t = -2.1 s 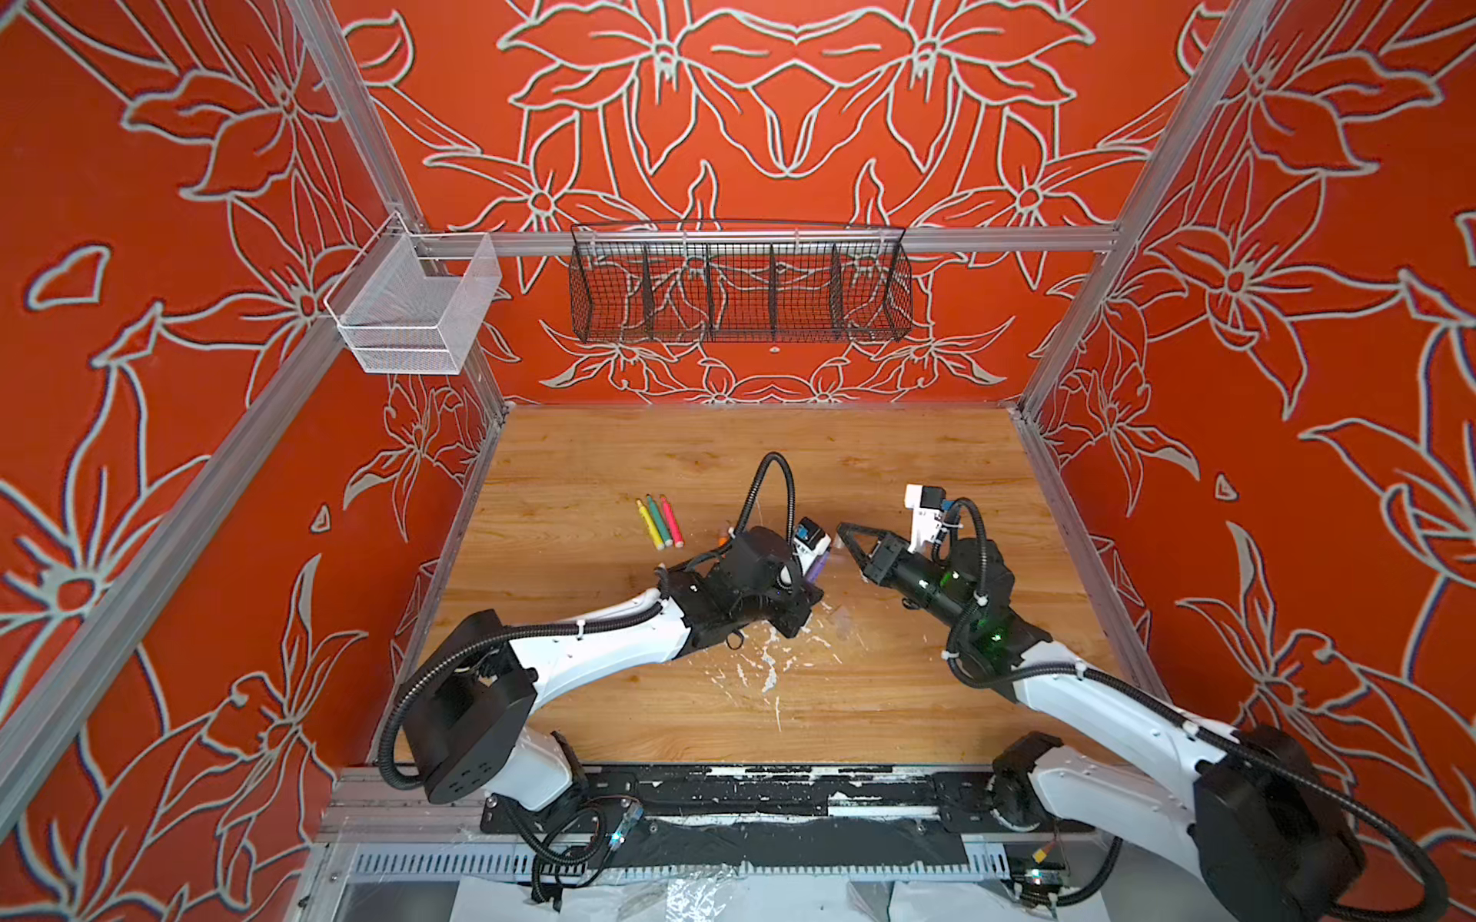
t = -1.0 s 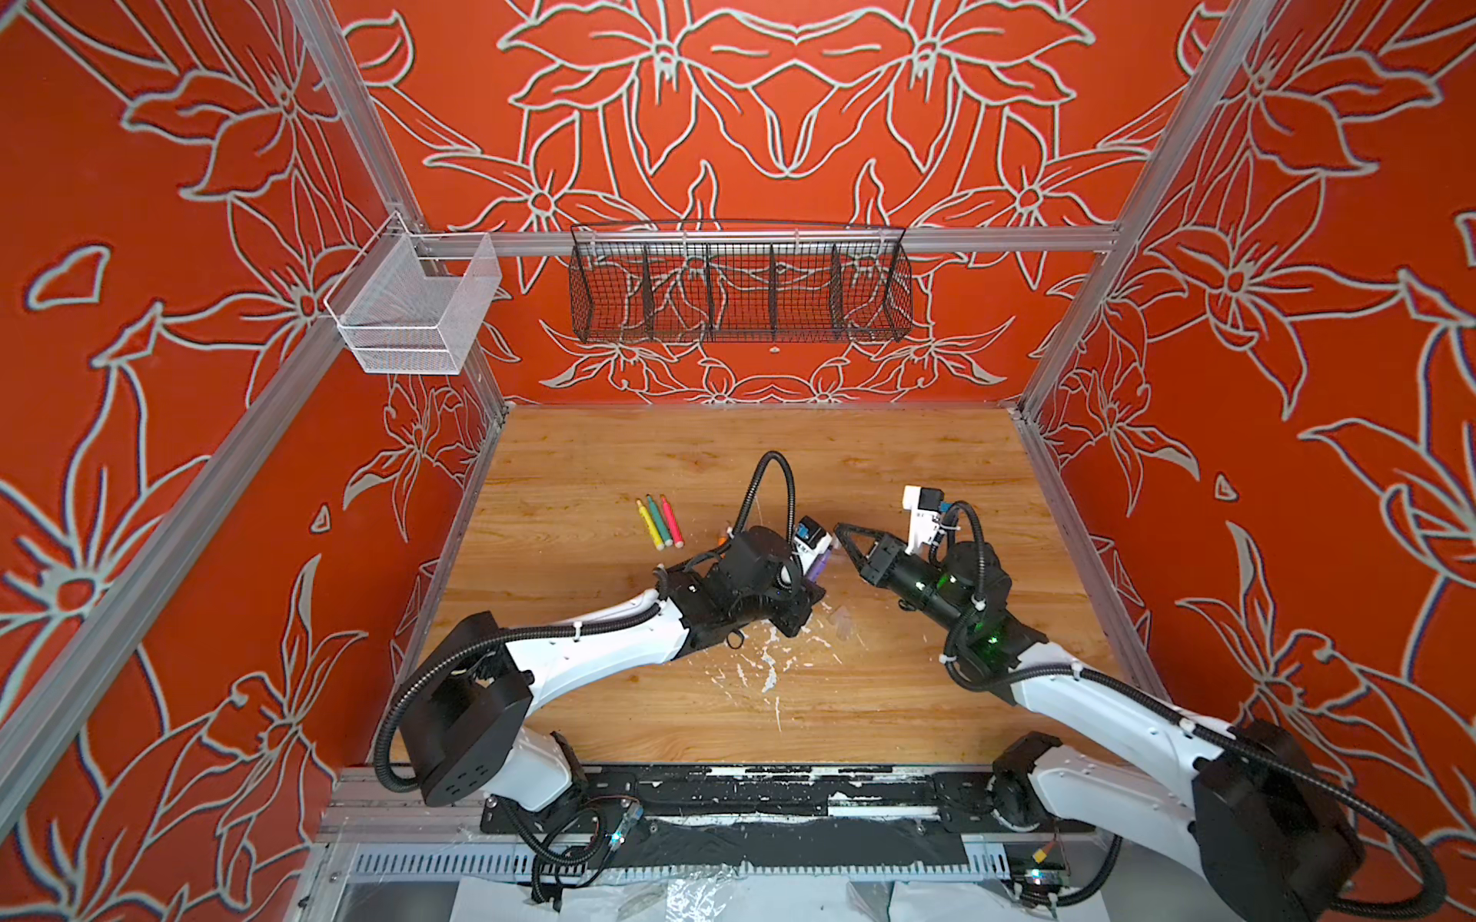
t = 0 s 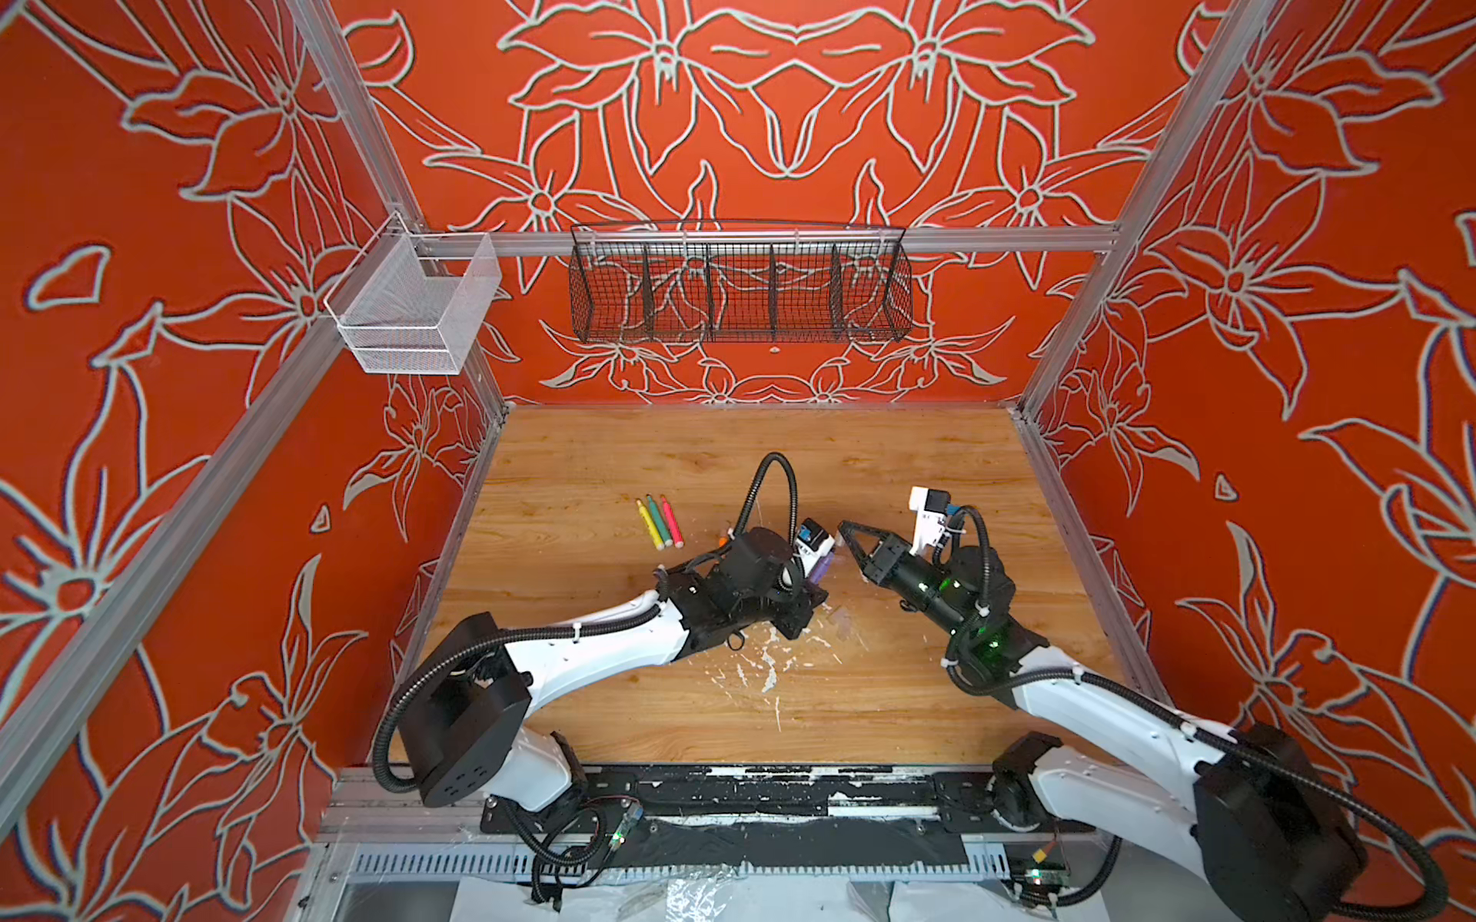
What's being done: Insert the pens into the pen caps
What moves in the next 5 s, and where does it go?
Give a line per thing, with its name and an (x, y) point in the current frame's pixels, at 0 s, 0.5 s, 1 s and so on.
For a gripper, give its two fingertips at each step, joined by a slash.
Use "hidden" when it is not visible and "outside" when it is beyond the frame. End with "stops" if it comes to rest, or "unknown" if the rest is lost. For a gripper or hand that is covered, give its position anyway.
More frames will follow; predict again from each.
purple pen: (819, 572) (813, 574) (808, 576) (803, 579) (791, 581) (789, 576) (796, 579) (817, 594) (822, 581) (833, 557) (835, 536)
translucent purple pen cap: (839, 532) (831, 538) (823, 543) (814, 549) (803, 549) (800, 544) (808, 550) (831, 569) (837, 554) (849, 529) (851, 507)
robot's left gripper: (819, 591)/(824, 596) (818, 591)/(823, 596) (815, 589)/(821, 593) (811, 601)/(815, 606) (807, 600)/(811, 603) (810, 593)/(814, 597) (816, 597)/(820, 602) (827, 610)/(831, 615) (822, 603)/(827, 608) (836, 566)/(841, 572) (842, 538)/(846, 542)
robot's right gripper: (840, 524)/(843, 526) (832, 527)/(835, 529) (827, 531)/(830, 532) (810, 543)/(813, 542) (798, 544)/(800, 542) (800, 558)/(807, 551) (830, 555)/(838, 543) (828, 555)/(833, 550) (825, 551)/(827, 549) (841, 522)/(843, 519) (848, 491)/(850, 489)

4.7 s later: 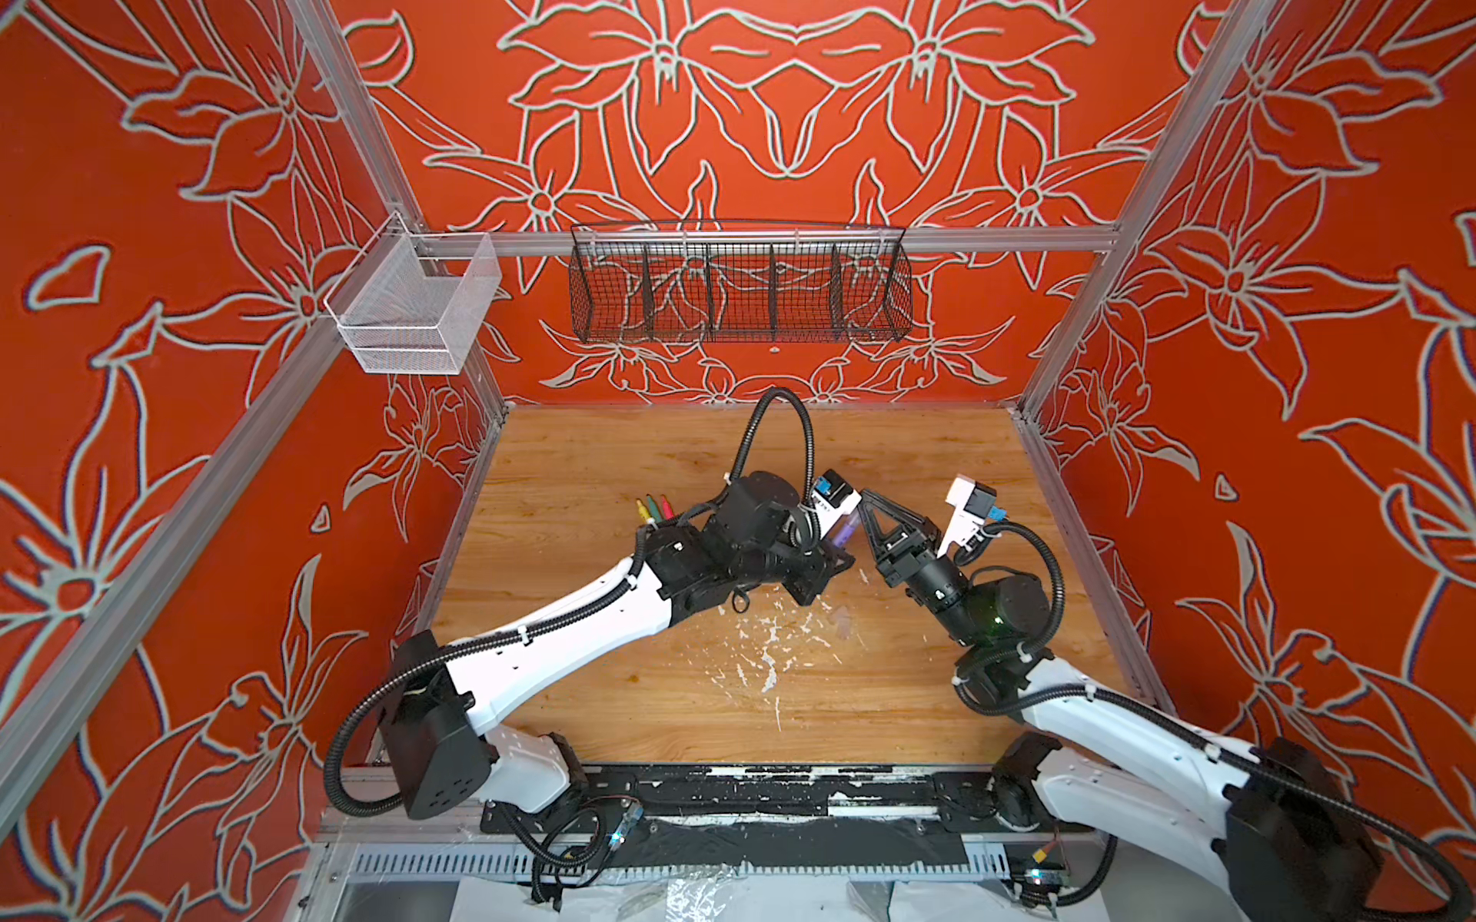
purple pen: (839, 544) (833, 530) (756, 470) (743, 516) hidden hidden hidden hidden (733, 556) stops
translucent purple pen cap: (856, 516) (849, 500) (761, 438) (743, 491) hidden hidden hidden hidden hidden hidden (740, 532)
robot's left gripper: (843, 548)/(848, 553) (838, 539)/(843, 543) (774, 483)/(780, 485) (743, 543)/(749, 544) (760, 555)/(766, 556) (750, 559)/(756, 561) (738, 554)/(746, 557) (735, 553)/(745, 557) (731, 555)/(739, 558) (695, 529)/(714, 531) (653, 504)/(683, 499)
robot's right gripper: (850, 503)/(851, 501) (844, 491)/(845, 489) (815, 569)/(827, 560) (845, 559)/(876, 558) (840, 554)/(874, 554) (839, 557)/(873, 557) (838, 561)/(870, 561) stops

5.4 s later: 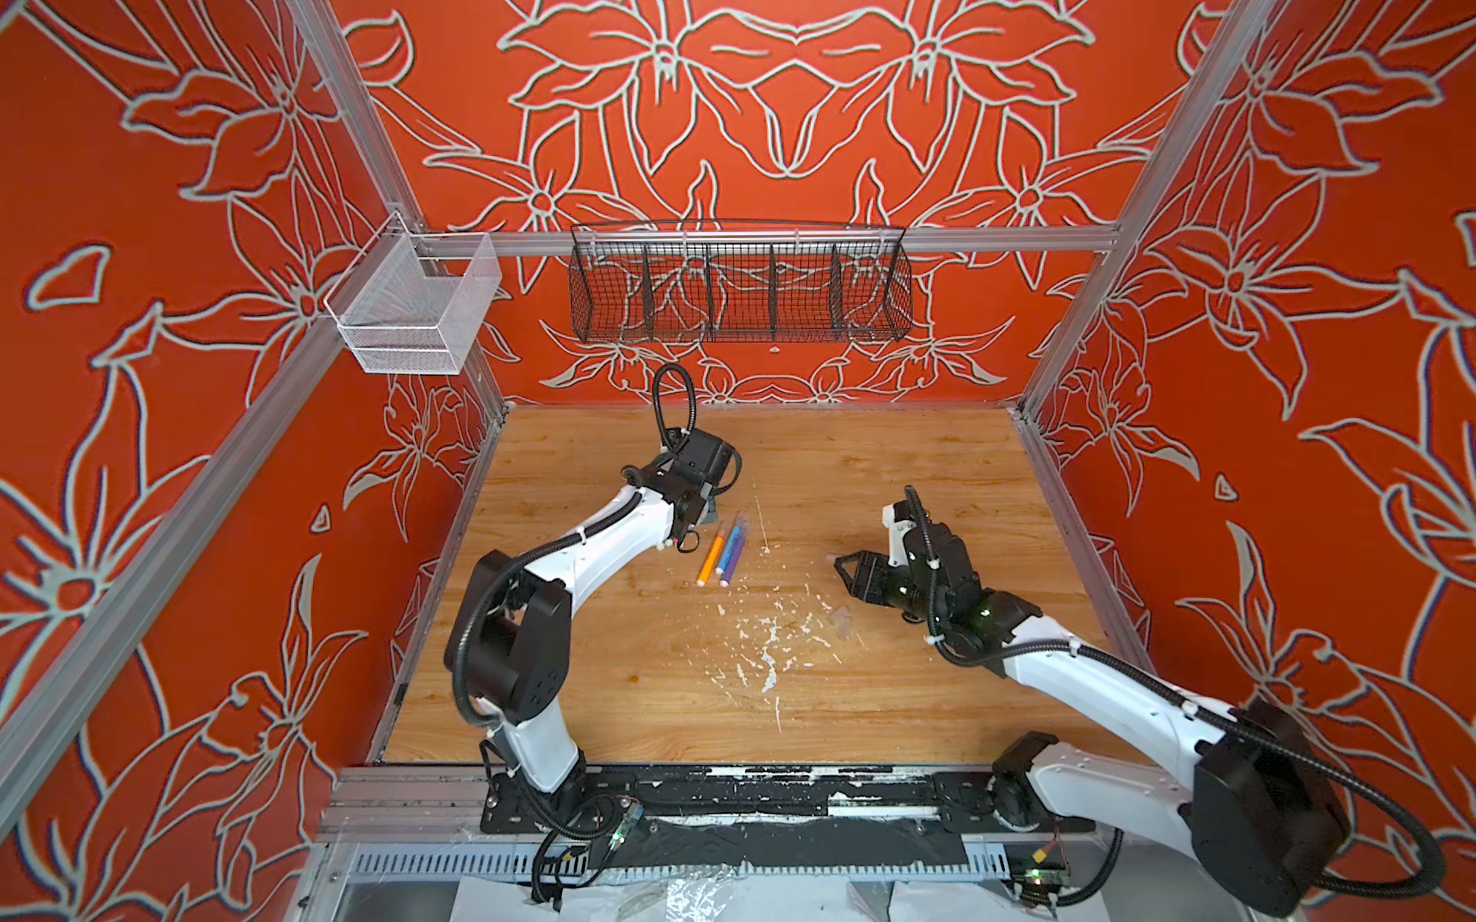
pink pen: hidden (671, 521) (671, 521) (671, 521) (673, 521) (673, 523) (701, 523) (767, 541) (818, 552) (848, 567) (856, 575)
robot's left gripper: (664, 505)/(693, 501) (668, 510)/(685, 508) (670, 517)/(684, 515) (669, 525)/(682, 523) (670, 525)/(679, 524) (676, 527)/(680, 526) (701, 518)/(706, 518) (773, 557)/(777, 560) (820, 561)/(824, 565) (849, 584)/(853, 589) (840, 580)/(852, 593)
robot's right gripper: (837, 560)/(859, 565) (835, 561)/(858, 566) (833, 565)/(855, 570) (832, 565)/(855, 570) (832, 566)/(855, 571) (839, 560)/(861, 565) (867, 557)/(888, 562) (869, 556)/(886, 556) (848, 560)/(861, 555) stops

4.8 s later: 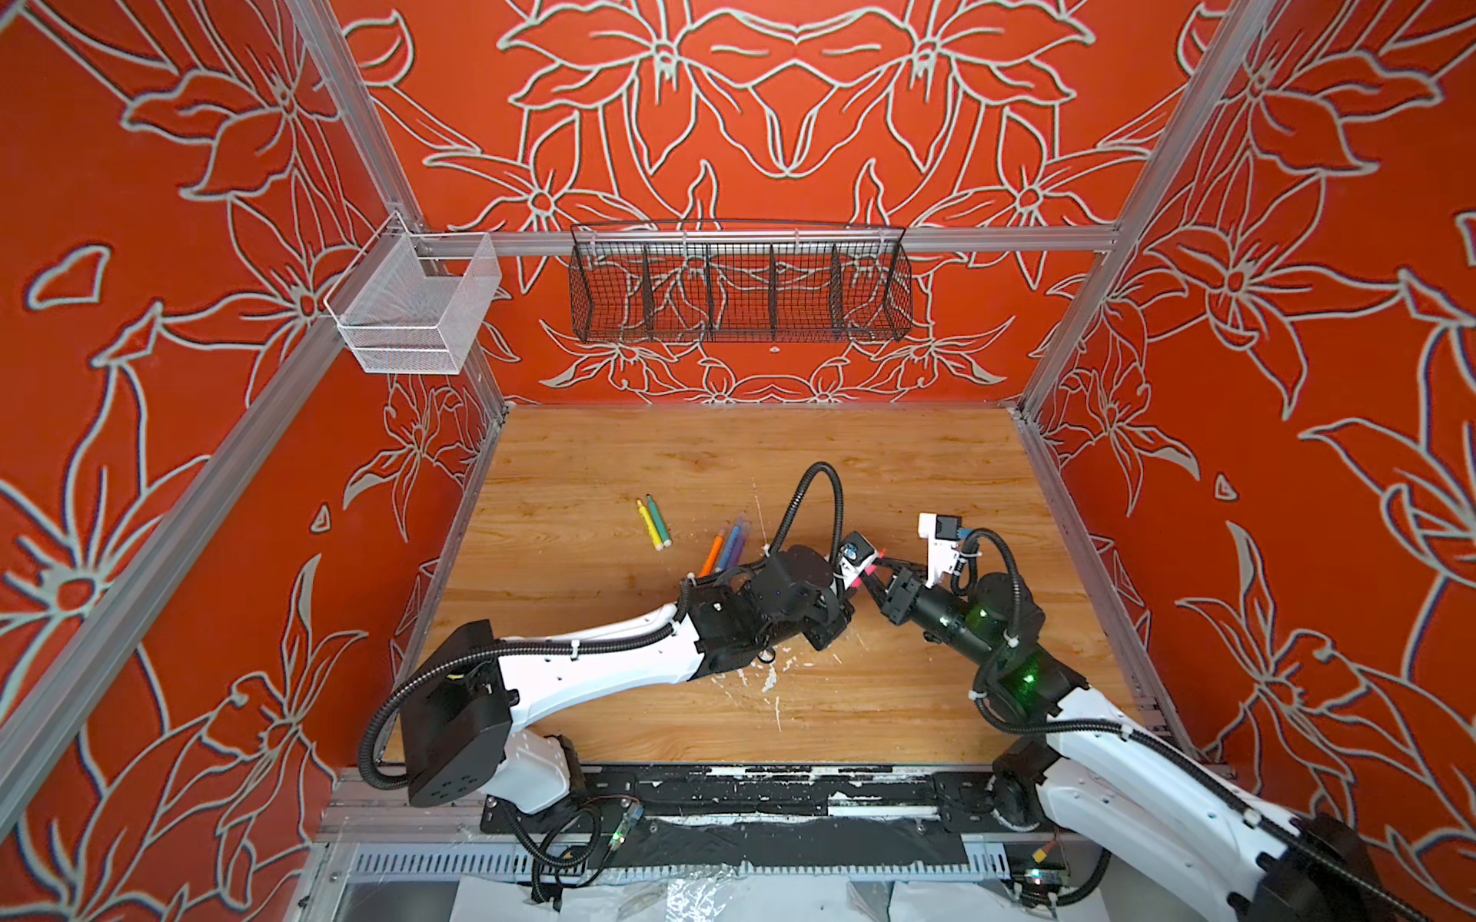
pink pen: (858, 576) (854, 572) (844, 575) (832, 575) (798, 544) (750, 517) stops
robot's left gripper: (847, 585)/(851, 589) (834, 574)/(852, 594) (825, 574)/(839, 587) (827, 574)/(838, 585) (794, 545)/(800, 548) (748, 533)/(754, 535) stops
robot's right gripper: (851, 559)/(854, 559) (842, 556)/(845, 555) (835, 557)/(837, 556) (824, 564)/(826, 563) (827, 564)/(839, 562) (846, 551)/(877, 562) (819, 566)/(851, 576) (811, 563)/(845, 572) (799, 544)/(831, 549) (807, 545)/(833, 548) (832, 558)/(849, 560)

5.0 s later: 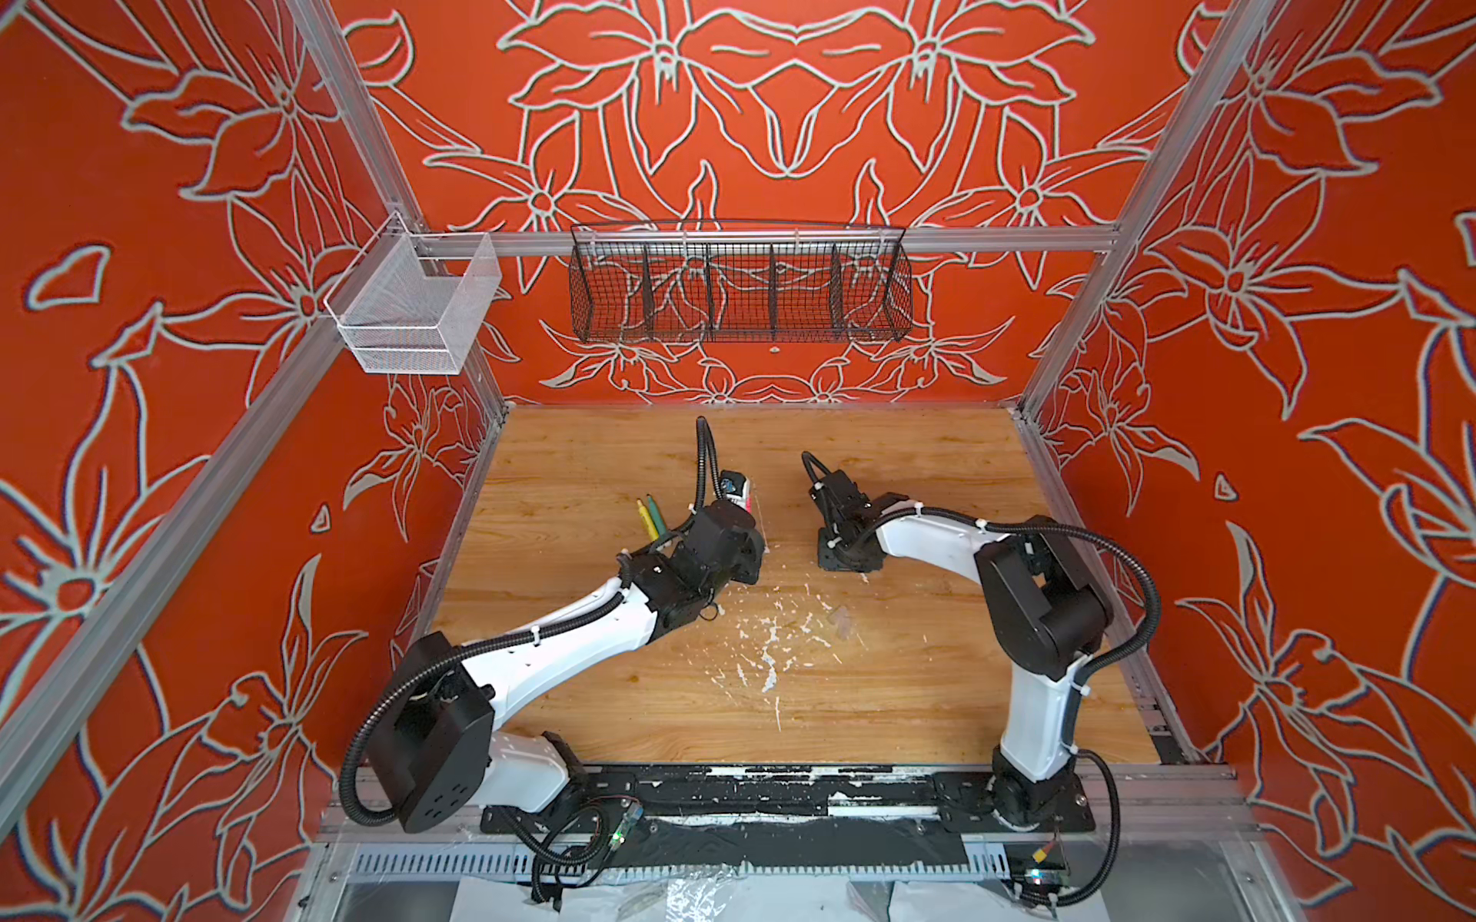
pink pen: (747, 509) (745, 509) (750, 515) (754, 520) (759, 526) (760, 526) (762, 526) (761, 529) (765, 534) (777, 543) (796, 560)
robot's left gripper: (742, 531)/(748, 533) (741, 531)/(748, 532) (743, 532)/(749, 533) (752, 540)/(759, 542) (758, 540)/(764, 542) (759, 541)/(765, 543) (762, 540)/(768, 542) (764, 543)/(770, 545) (764, 544)/(770, 546) (784, 555)/(789, 558) (799, 573)/(804, 576)
robot's right gripper: (832, 558)/(849, 560) (839, 549)/(855, 550) (840, 540)/(856, 541) (825, 530)/(854, 534) (818, 543)/(845, 544) (824, 544)/(844, 544) (820, 538)/(836, 538) (823, 538)/(830, 538) (834, 552)/(841, 552) (867, 525)/(874, 527) (856, 532)/(861, 533)

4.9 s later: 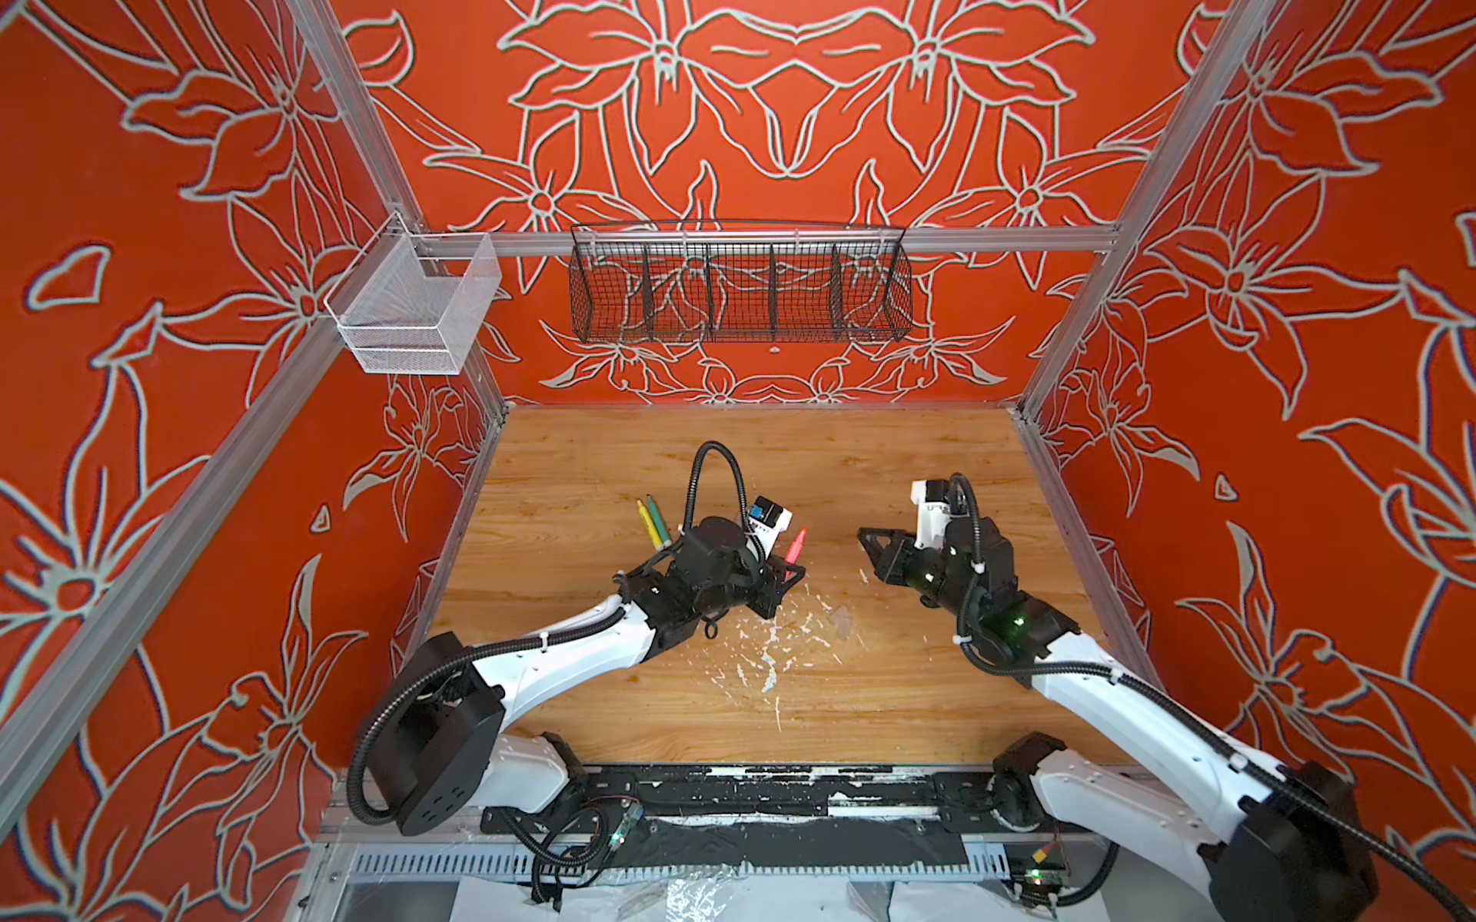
pink pen: (791, 556) (816, 579) (819, 577) (819, 576) (813, 576) (810, 576) (806, 578) (795, 581) (782, 564) (773, 547) (797, 573)
translucent pink pen cap: (860, 537) (858, 539) (845, 541) (833, 543) (825, 546) (824, 544) (821, 546) (809, 549) (796, 532) (786, 519) (816, 549)
robot's left gripper: (797, 569)/(801, 572) (822, 592)/(826, 596) (826, 592)/(831, 596) (822, 589)/(827, 593) (814, 587)/(819, 591) (819, 587)/(823, 590) (816, 590)/(820, 593) (802, 592)/(807, 595) (798, 565)/(802, 568) (781, 559)/(785, 564) (804, 585)/(809, 591)
robot's right gripper: (859, 530)/(865, 531) (857, 528)/(860, 529) (839, 532)/(841, 533) (834, 534)/(837, 535) (821, 539)/(824, 539) (824, 542)/(825, 542) (817, 545)/(818, 544) (803, 549)/(804, 548) (794, 565)/(797, 557) (824, 571)/(827, 556) (822, 576)/(829, 563)

